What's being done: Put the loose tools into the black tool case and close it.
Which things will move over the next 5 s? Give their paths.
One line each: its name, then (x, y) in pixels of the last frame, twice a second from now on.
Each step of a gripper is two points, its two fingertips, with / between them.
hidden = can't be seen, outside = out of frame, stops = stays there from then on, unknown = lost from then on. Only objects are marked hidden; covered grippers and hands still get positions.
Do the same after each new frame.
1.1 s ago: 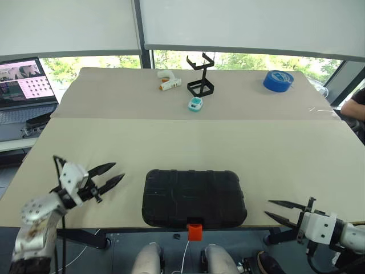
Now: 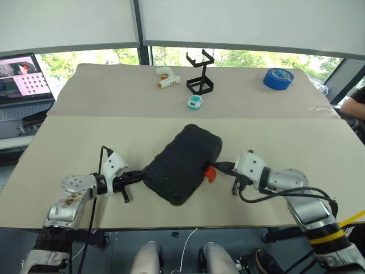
left gripper: (144, 172)/(144, 175) (131, 170)/(131, 171) (181, 153)/(182, 155) (187, 155)/(187, 157) (190, 158)/(190, 160) (191, 158)/(191, 160) (193, 158)/(193, 160) stops
right gripper: (213, 164)/(213, 166) (230, 162)/(230, 163) (220, 172)/(220, 174) (215, 171)/(215, 174) (214, 172)/(213, 174) (211, 174)/(210, 176) (207, 168)/(207, 170) (207, 166)/(206, 168) (213, 173)/(212, 175) (206, 172)/(206, 174) (206, 172)/(206, 174)

